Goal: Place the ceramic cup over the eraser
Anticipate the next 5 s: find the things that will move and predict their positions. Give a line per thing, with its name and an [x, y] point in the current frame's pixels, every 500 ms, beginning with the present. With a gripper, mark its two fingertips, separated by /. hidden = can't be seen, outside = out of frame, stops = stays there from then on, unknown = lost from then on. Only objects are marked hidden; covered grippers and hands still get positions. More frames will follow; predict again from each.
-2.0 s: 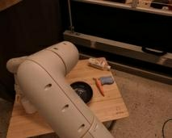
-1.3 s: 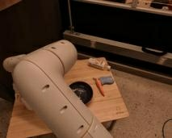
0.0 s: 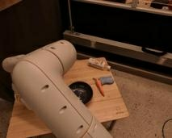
white ceramic cup: [28, 101] [28, 101] [28, 102] [29, 102] hidden [29, 103] [29, 103] [28, 102] [29, 101] [39, 95] [51, 91]
robot's right gripper: [25, 104]/[20, 104] [29, 104]/[16, 104] [33, 103]/[11, 104] [33, 103]/[11, 104] [33, 101]/[10, 104] [33, 100]/[11, 103] [32, 100]/[13, 102] [25, 102]/[19, 102] [23, 99]/[22, 99] [33, 93]/[31, 93] [46, 89]/[45, 88]

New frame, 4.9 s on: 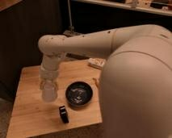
white ceramic cup: [49, 92] [60, 90] [70, 90] [63, 92] [56, 95] [57, 100] [57, 104] [61, 110] [62, 111] [62, 112] [61, 114]
robot's right gripper: [44, 90]/[43, 90] [54, 86]/[52, 85] [67, 86]/[66, 86] [60, 86]/[58, 86] [51, 94]/[49, 94] [53, 99]/[51, 98] [52, 101]/[51, 101] [57, 106]/[55, 105] [56, 107]/[55, 107] [59, 107]/[57, 107] [63, 111]/[51, 108]

